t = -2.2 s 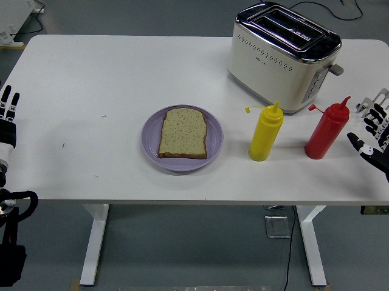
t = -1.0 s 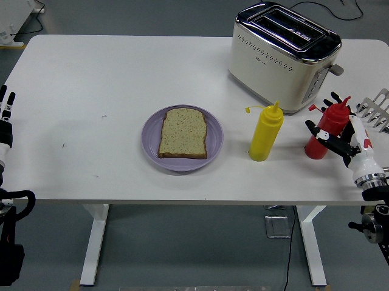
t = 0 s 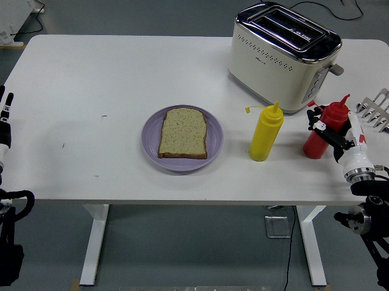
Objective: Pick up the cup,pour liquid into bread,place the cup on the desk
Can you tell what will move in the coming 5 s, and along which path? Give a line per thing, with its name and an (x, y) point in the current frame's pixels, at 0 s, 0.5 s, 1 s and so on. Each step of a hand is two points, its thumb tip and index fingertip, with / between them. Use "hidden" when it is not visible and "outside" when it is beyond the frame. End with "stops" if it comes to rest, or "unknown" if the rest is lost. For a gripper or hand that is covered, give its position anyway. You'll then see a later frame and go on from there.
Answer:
red squeeze bottle: (326, 129) (327, 125) (324, 112) (324, 89) (322, 54) (285, 29) (240, 31) (248, 17) (251, 20) (250, 20) (288, 11)
left robot hand: (11, 94)/(2, 86) (12, 95)/(4, 88) (12, 96)/(3, 88) (10, 95)/(1, 87) (7, 94)/(0, 87) (5, 94)/(0, 87) stops
right robot hand: (309, 112)/(315, 109) (310, 104)/(317, 102) (309, 89)/(317, 89) (309, 68)/(317, 65) (301, 46)/(308, 33) (254, 36)/(264, 11) (204, 45)/(214, 13) (214, 40)/(215, 6) (221, 44)/(218, 10) (219, 44)/(217, 10) (216, 42)/(216, 8)

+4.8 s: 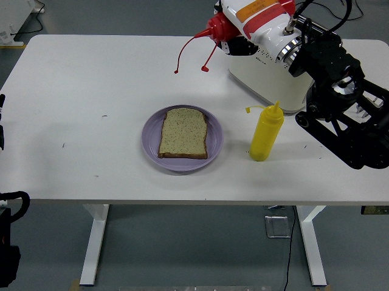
red squeeze bottle: (249, 19) (346, 0) (351, 27) (361, 44) (363, 72) (356, 98) (343, 115) (334, 122) (330, 124) (329, 126) (329, 128)
left robot hand: (2, 95)/(0, 89) (4, 95)/(0, 89) (5, 96)/(0, 89) (7, 97)/(0, 90) stops
right robot hand: (216, 42)/(216, 8) outside (339, 1)/(338, 11) (363, 5)/(359, 15) (356, 39)/(359, 46) (343, 71)/(349, 76) (330, 89)/(334, 93) (323, 97)/(326, 100) (319, 99)/(322, 102) (318, 101)/(321, 104) (318, 104)/(320, 105)

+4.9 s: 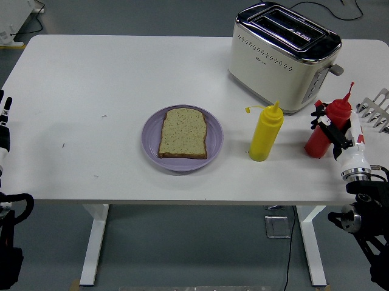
right robot hand: (318, 103)/(322, 105) (314, 109)/(316, 104) (309, 116)/(321, 99) (310, 122)/(330, 100) (317, 130)/(341, 103) (340, 134)/(362, 111) (376, 126)/(381, 119) outside outside outside outside

